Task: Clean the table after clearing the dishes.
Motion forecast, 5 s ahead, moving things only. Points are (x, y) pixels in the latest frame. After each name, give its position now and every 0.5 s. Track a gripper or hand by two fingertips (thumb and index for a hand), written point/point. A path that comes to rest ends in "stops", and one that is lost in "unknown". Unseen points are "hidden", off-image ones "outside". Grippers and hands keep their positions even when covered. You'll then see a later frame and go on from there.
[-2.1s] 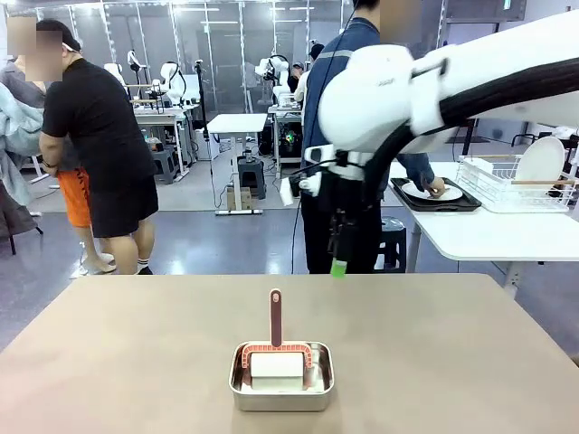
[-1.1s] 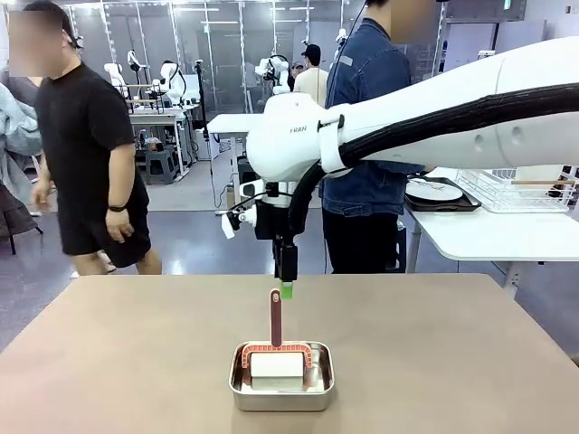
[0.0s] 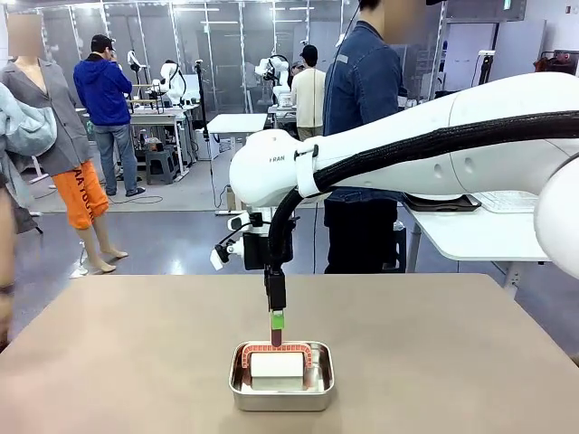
pink lint roller: (276, 344) (276, 342) (277, 339) (294, 329) (338, 308) (373, 302) (383, 306) (374, 297) (365, 303) (360, 313) (373, 322)
human hand on the left: outside outside outside outside outside outside (437, 146)/(443, 151) (424, 145)/(427, 150) (422, 145)/(425, 150) (422, 144)/(426, 150) (428, 143)/(433, 149)
robot's right gripper: (275, 322)/(276, 328) (276, 324)/(277, 326) (277, 322)/(278, 326) (281, 304)/(281, 307) (322, 259)/(318, 261) (404, 291)/(397, 288) (400, 287)/(393, 285) (396, 272)/(391, 266) (381, 295)/(376, 288) (378, 307)/(373, 300) (384, 316)/(379, 309)

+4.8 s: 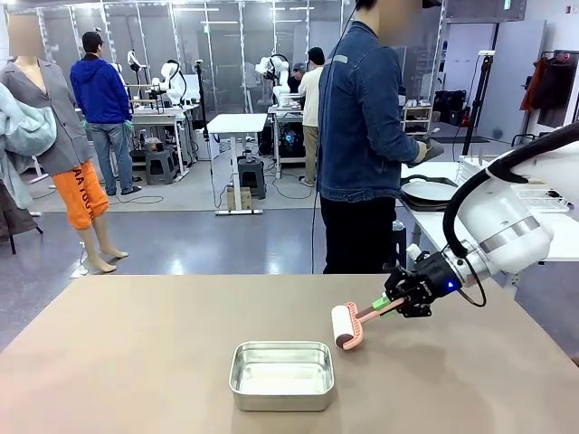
pink lint roller: (361, 321) (390, 324) (458, 328) (494, 326) (504, 285) (511, 268) (514, 268) (515, 268) (515, 268) (504, 260) (439, 239)
white plate: (432, 191) (432, 191) (432, 191) (432, 191) (432, 191) (417, 183) (417, 175) (434, 169) (439, 164) (447, 165) (441, 155)
dark gray dishcloth: (426, 154) (413, 153) (408, 150) (404, 153) (411, 159) (417, 152) (417, 152) (413, 160) (436, 156) (416, 158) hidden
metal utensil: (425, 142) (429, 146) (480, 142) (470, 158) stops
human hand on the left: (423, 144)/(428, 149) (435, 143)/(440, 149) (480, 131)/(484, 137) (471, 147)/(475, 154) (444, 180)/(450, 188) (434, 186)/(437, 194) (435, 174)/(434, 183) (435, 162)/(433, 172) (428, 159)/(429, 168) (435, 158)/(436, 167) (432, 150)/(432, 161)
robot's right gripper: (378, 315)/(374, 308) (408, 318)/(404, 312) (478, 324)/(474, 317) (519, 318)/(514, 312) (528, 272)/(522, 268) (536, 255)/(530, 250) (541, 257)/(534, 252) (540, 257)/(534, 252) (540, 257)/(534, 252) (539, 255)/(533, 250) (449, 213)/(445, 215)

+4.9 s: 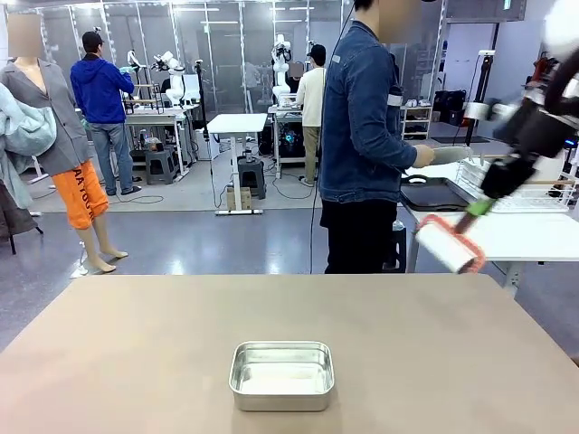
pink lint roller: (459, 231) (362, 269) (351, 281) (328, 301) (299, 325) (288, 336) (276, 347) stops
white plate: (442, 156) (437, 155) (497, 139) (531, 142) (527, 162) (528, 164) stops
human hand on the left: (432, 150)/(432, 161) outside outside (538, 133)/(536, 144) (511, 158)/(506, 169) (436, 187)/(435, 198) (361, 217)/(365, 226) (354, 221)/(360, 228) (364, 219)/(371, 225) (370, 218)/(377, 222) outside
robot's right gripper: (476, 214)/(471, 214) (373, 245)/(372, 250) (348, 264)/(349, 270) (343, 270)/(343, 276) (287, 293)/(288, 299) (278, 299)/(279, 304) (273, 323)/(273, 328) (273, 322)/(272, 328) (276, 321)/(275, 329) (280, 313)/(277, 327) (285, 286)/(282, 310)

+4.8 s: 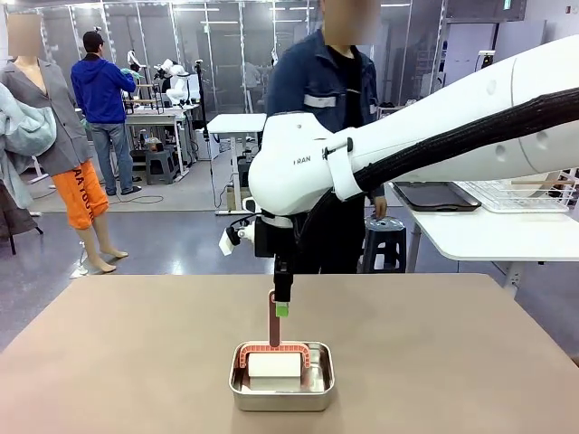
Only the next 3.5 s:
human hand on the left: outside (225, 239)/(223, 249) (242, 241)/(240, 250) (236, 260)/(234, 270) (223, 266)/(219, 275) (202, 267)/(198, 277) (204, 266)/(199, 276) (209, 265)/(204, 275)
human hand on the right: (376, 214)/(381, 219) (332, 241)/(336, 248) (328, 250)/(331, 258) (342, 269)/(346, 276) (331, 270)/(336, 278) (309, 270)/(314, 278) stops
robot's right gripper: (283, 292)/(280, 315) (286, 284)/(283, 308) (286, 285)/(282, 309) (284, 286)/(280, 309) (324, 257)/(316, 249) (487, 284)/(493, 249) outside outside

